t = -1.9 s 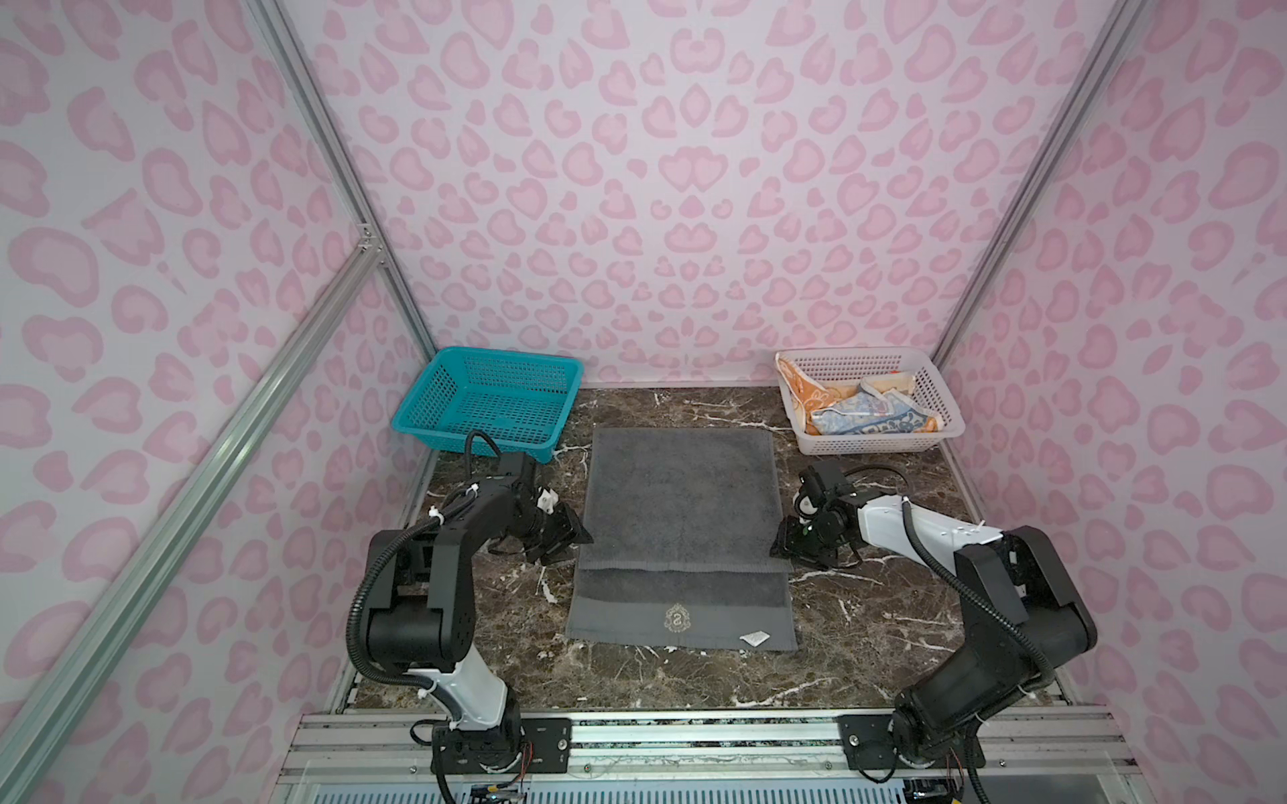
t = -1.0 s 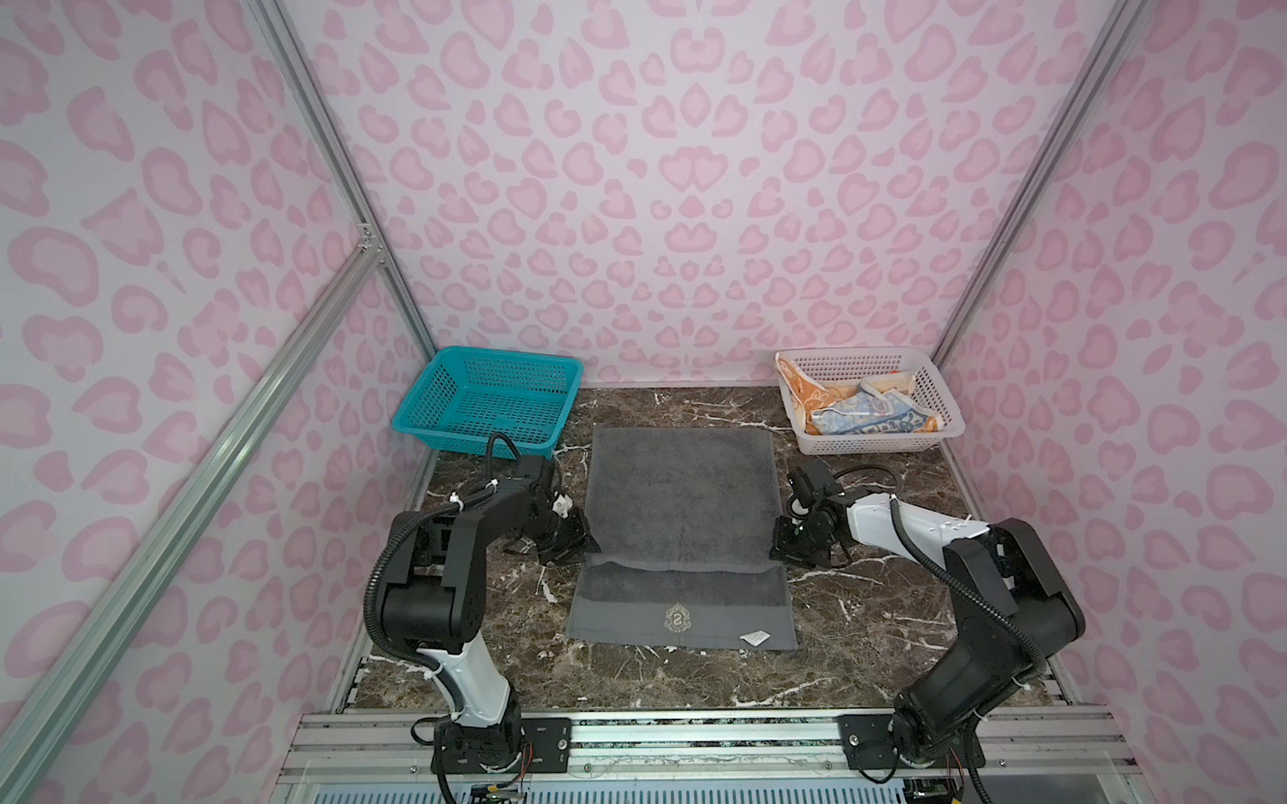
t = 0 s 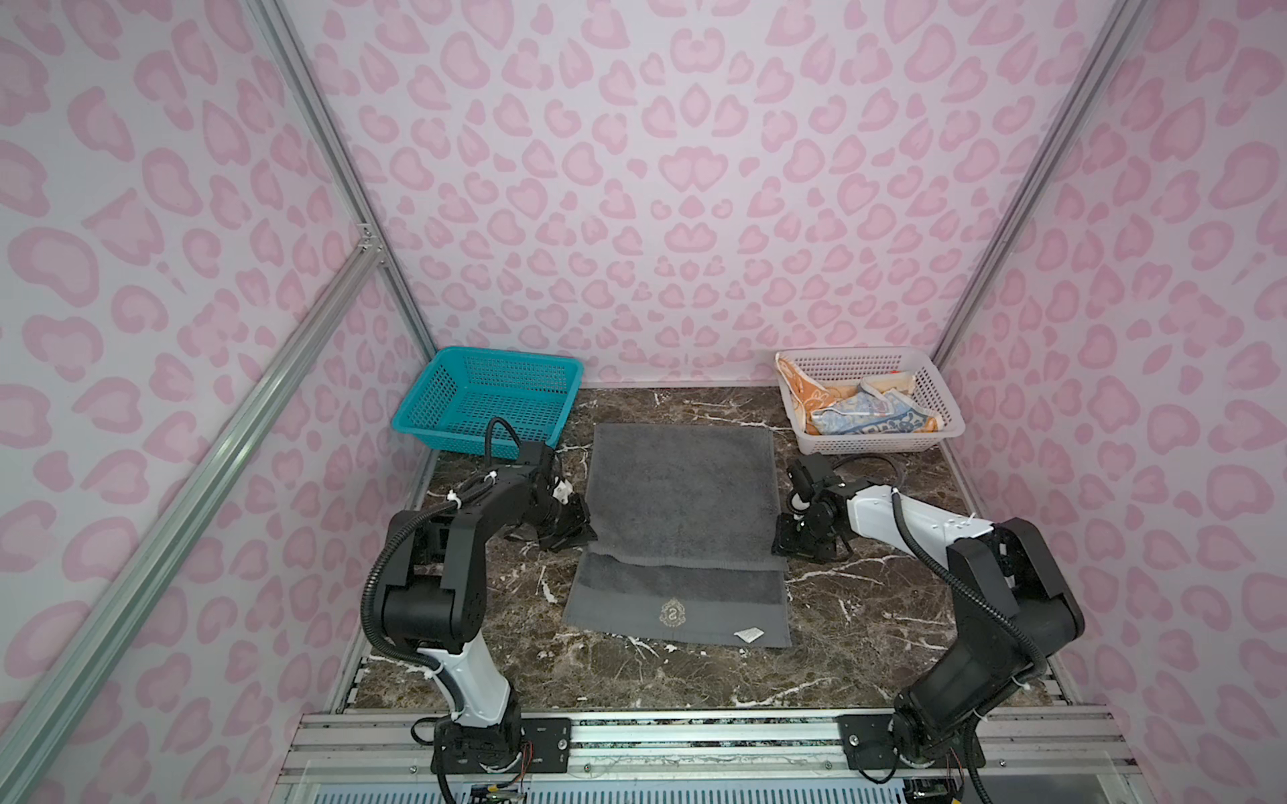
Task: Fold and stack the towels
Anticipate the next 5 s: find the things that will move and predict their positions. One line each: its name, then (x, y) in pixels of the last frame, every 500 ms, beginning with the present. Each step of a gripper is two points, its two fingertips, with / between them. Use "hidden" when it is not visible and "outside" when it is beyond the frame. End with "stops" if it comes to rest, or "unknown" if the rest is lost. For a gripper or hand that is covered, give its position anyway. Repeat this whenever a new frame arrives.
grey towel: (680, 537) (680, 537) (680, 537) (680, 537) (680, 537) (680, 537) (681, 537) (682, 541) (682, 547) (681, 539) (680, 494)
robot's left gripper: (592, 540)/(596, 537) (595, 533)/(598, 530) (592, 535)/(603, 528) (595, 536)/(605, 527) (601, 535)/(602, 534) (600, 531)/(601, 531) (601, 531)/(602, 530) (602, 523)/(603, 522) (596, 528)/(598, 528) (592, 560)/(593, 560) (599, 488)/(600, 487)
robot's right gripper: (772, 552)/(795, 557) (779, 557)/(784, 558) (777, 555)/(785, 557) (775, 558)/(792, 562) (770, 559)/(791, 565) (770, 557)/(779, 559) (777, 552)/(786, 554) (776, 543)/(777, 543) (783, 553)/(784, 553) (778, 582)/(779, 582) (773, 488)/(774, 489)

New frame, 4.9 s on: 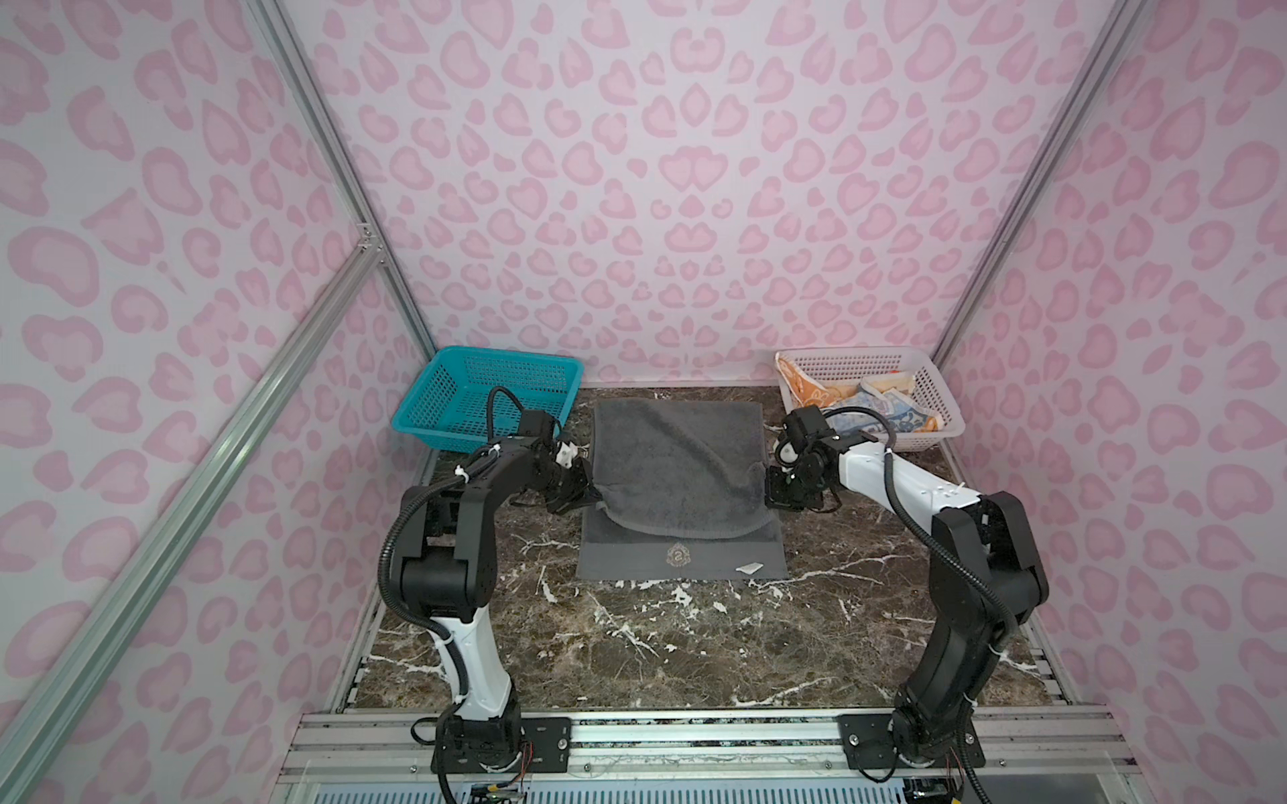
grey towel: (680, 492) (684, 503) (682, 504) (681, 506) (680, 507) (681, 510) (686, 517) (692, 544) stops
robot's left gripper: (601, 499)/(602, 498) (591, 530)/(592, 530) (586, 549)/(587, 548) (581, 566)/(582, 565) (558, 530)/(582, 516) (579, 525)/(593, 517) (600, 561)/(601, 561) (598, 581)/(600, 580) (592, 466)/(614, 461) (590, 442)/(612, 438) (598, 456)/(619, 452)
robot's right gripper: (770, 504)/(771, 505) (790, 553)/(791, 554) (779, 569)/(780, 569) (778, 572)/(781, 572) (769, 540)/(788, 540) (752, 557)/(768, 555) (762, 571)/(773, 569) (774, 602)/(784, 598) (763, 490)/(783, 489) (756, 452)/(781, 453) (759, 454)/(784, 455)

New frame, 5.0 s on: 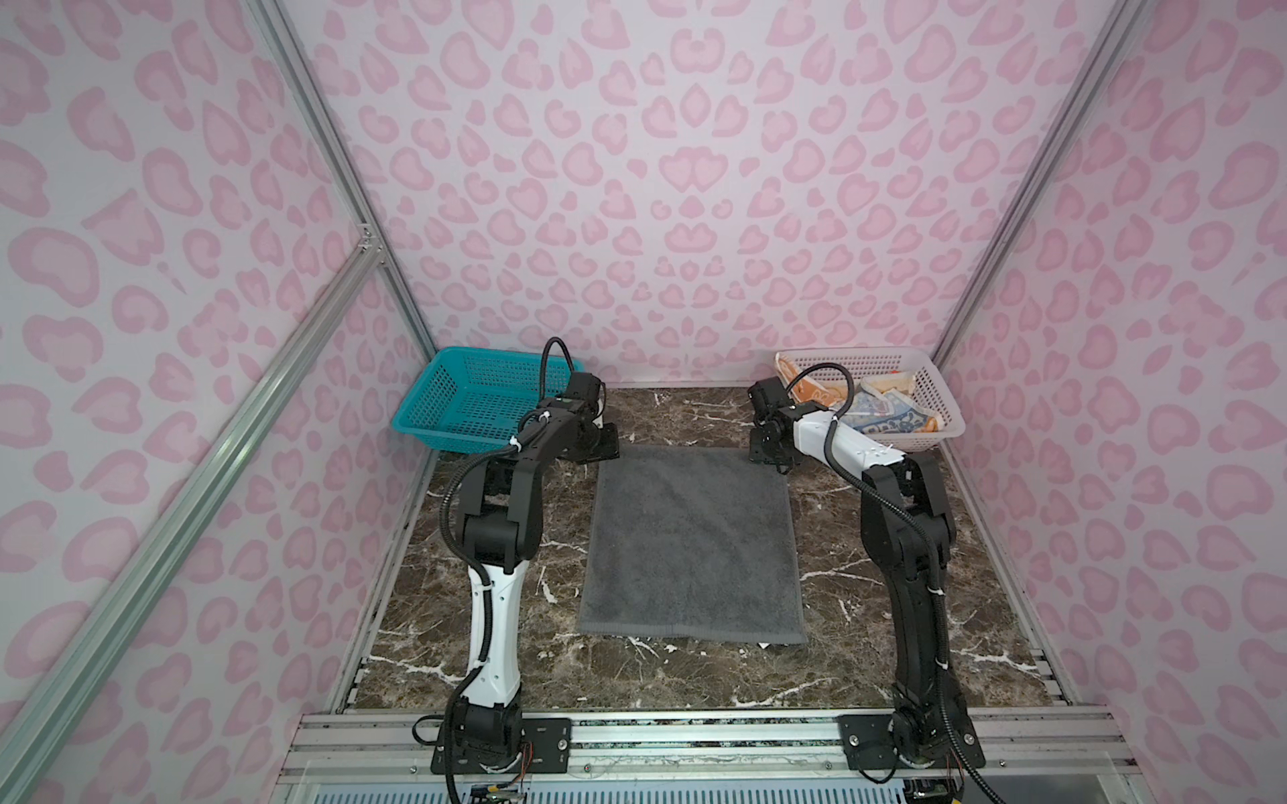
grey towel: (692, 547) (692, 545) (694, 542) (696, 543) (696, 564) (696, 580) stops
robot's left gripper: (599, 456)/(620, 452) (612, 455)/(618, 454) (614, 454)/(615, 454) (612, 441)/(613, 440) (604, 507)/(605, 507) (604, 551)/(606, 551) (590, 588)/(608, 581) (587, 575)/(612, 564) (598, 571)/(607, 565) (598, 574)/(599, 574) (608, 591)/(609, 591)
robot's right gripper: (760, 453)/(785, 455) (762, 459)/(780, 462) (766, 441)/(768, 442) (776, 461)/(778, 461) (787, 525)/(789, 525) (787, 577)/(791, 577) (783, 589)/(812, 590) (787, 581)/(815, 590) (783, 588)/(802, 596) (787, 594)/(800, 597) (775, 619)/(780, 619)

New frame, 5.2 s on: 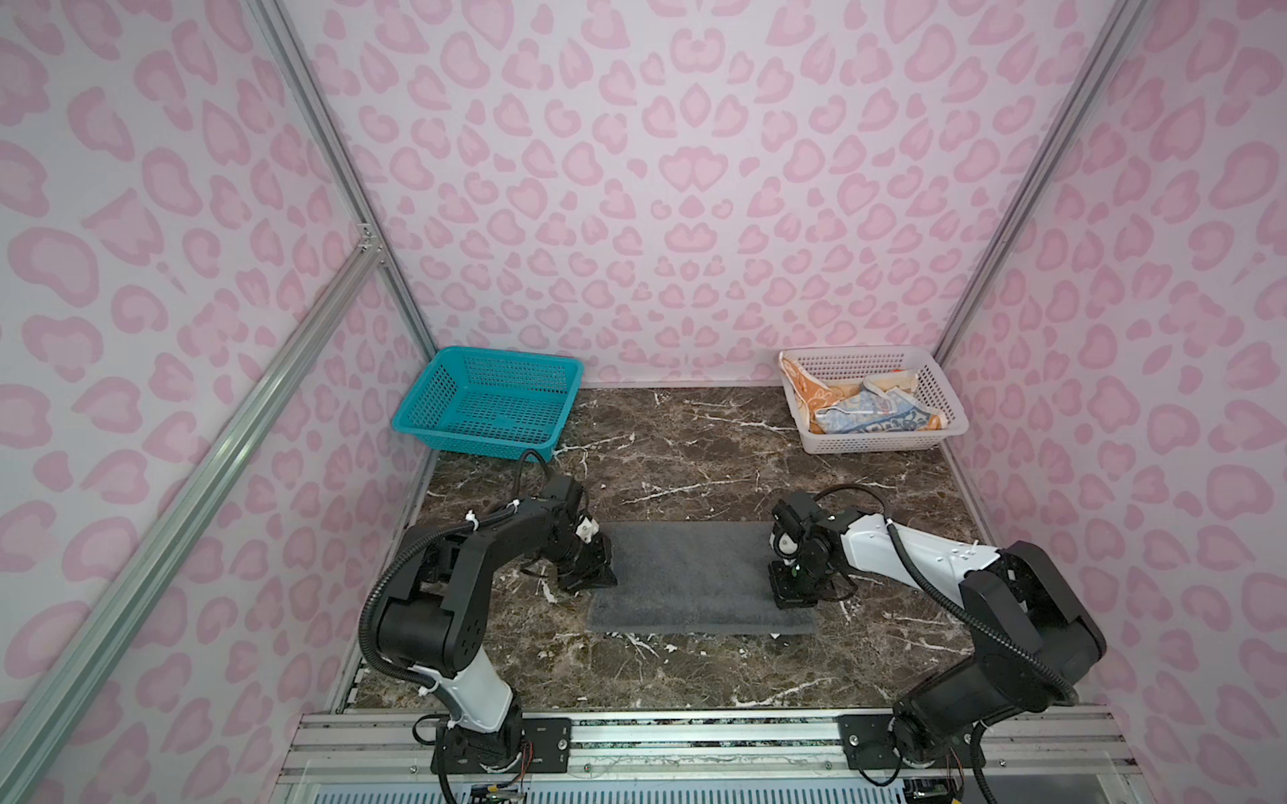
grey towel: (702, 579) (704, 563) (703, 563) (701, 563) (705, 559) (716, 552) (696, 518) (671, 480) (629, 429) (559, 397) (534, 390)
robot's left gripper: (615, 584)/(615, 584) (608, 512)/(623, 506) (537, 500)/(573, 481) (528, 519)/(568, 494) (553, 540)/(588, 511) (605, 547)/(635, 519) (635, 513)/(638, 510) (639, 432)/(641, 431) (592, 367)/(595, 366) (529, 343)/(531, 343) (478, 328)/(481, 328)
robot's right gripper: (779, 605)/(782, 605) (721, 547)/(751, 522) (660, 596)/(675, 543) (654, 615)/(663, 563) (664, 573)/(666, 569) (667, 557)/(668, 554) (663, 562)/(674, 540) (684, 529)/(722, 499) (714, 494)/(759, 475) (705, 492)/(749, 474) (697, 493)/(739, 476)

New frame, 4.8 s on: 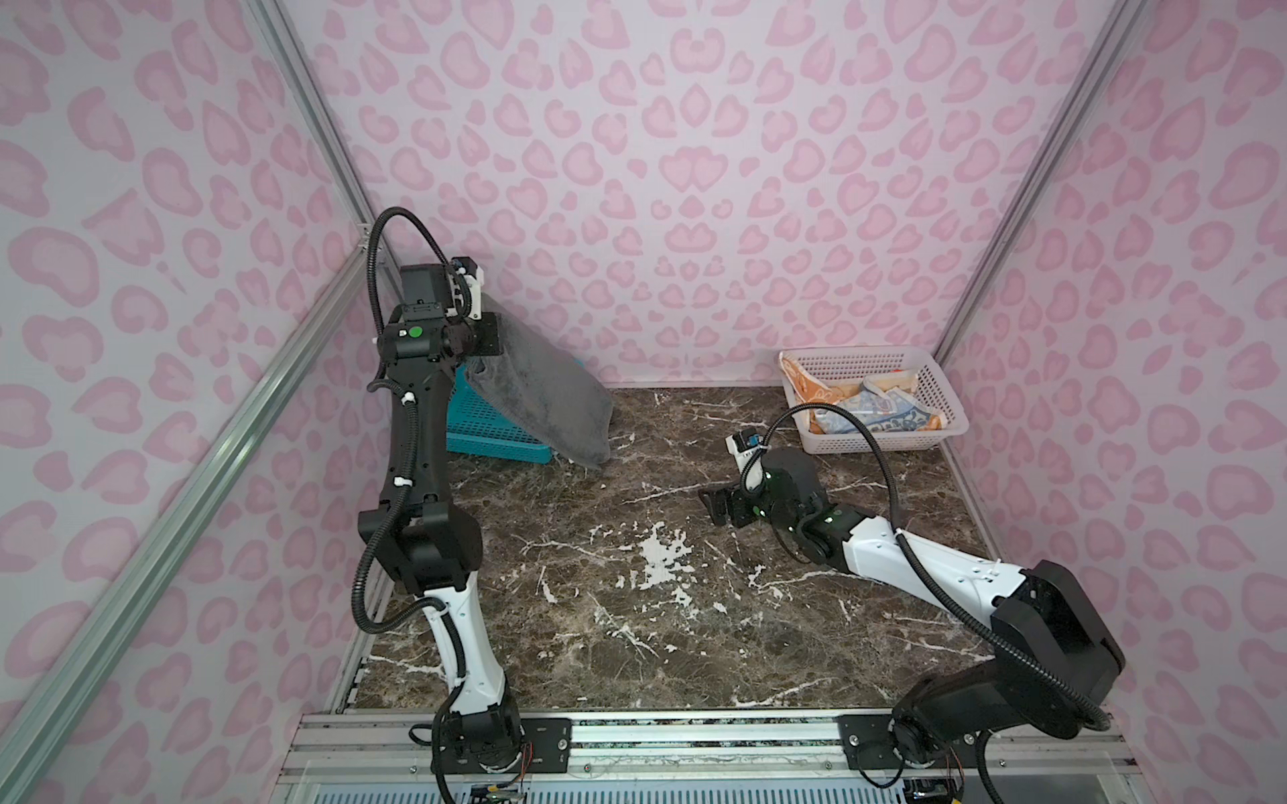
grey towel: (539, 390) (527, 390) (519, 396) (510, 399) (505, 400) (484, 400) stops
robot's left gripper: (493, 330)/(497, 330) (459, 333)/(462, 333) (442, 352)/(445, 352) (435, 363)/(438, 363) (433, 365)/(436, 365) (423, 361)/(426, 361) (408, 362)/(451, 362) (428, 367)/(473, 365) (476, 394)/(512, 389) (517, 430)/(530, 426) (519, 375)/(529, 372)
robot's right gripper: (700, 492)/(742, 475) (695, 493)/(737, 477) (686, 488)/(728, 472) (678, 487)/(718, 471) (676, 487)/(715, 472) (675, 489)/(714, 474) (674, 488)/(714, 472) (676, 489)/(715, 474) (681, 486)/(721, 471) stops

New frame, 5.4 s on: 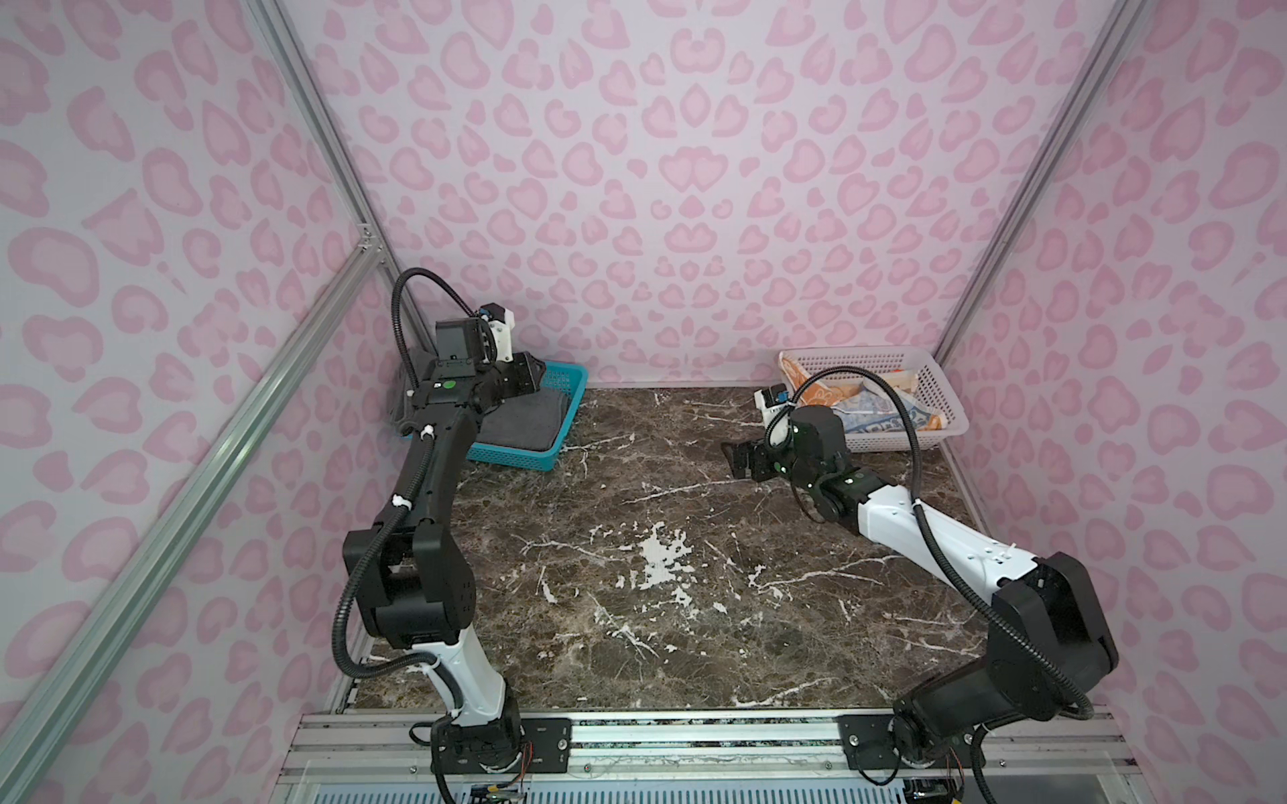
light blue patterned towel: (877, 412) (877, 412) (877, 412) (877, 413) (876, 414) (873, 414) (873, 414) (873, 414) (871, 410) (866, 397) (861, 382)
robot's left gripper: (538, 367)/(546, 366) (579, 406)/(586, 406) (621, 456)/(622, 456) (636, 479)/(637, 479) (640, 473)/(641, 473) (633, 462)/(634, 462) (622, 466)/(646, 466) (621, 464)/(652, 462) (624, 461)/(654, 459) (628, 450)/(657, 448) (627, 434)/(657, 435)
robot's right gripper: (723, 444)/(767, 432) (795, 397)/(843, 397) (826, 381)/(871, 384) (820, 417)/(857, 420) (840, 412)/(841, 412) (848, 381)/(850, 381) (835, 390)/(860, 392) (828, 414)/(859, 416) (843, 416)/(846, 416) (857, 371)/(859, 371) (846, 343)/(848, 342)

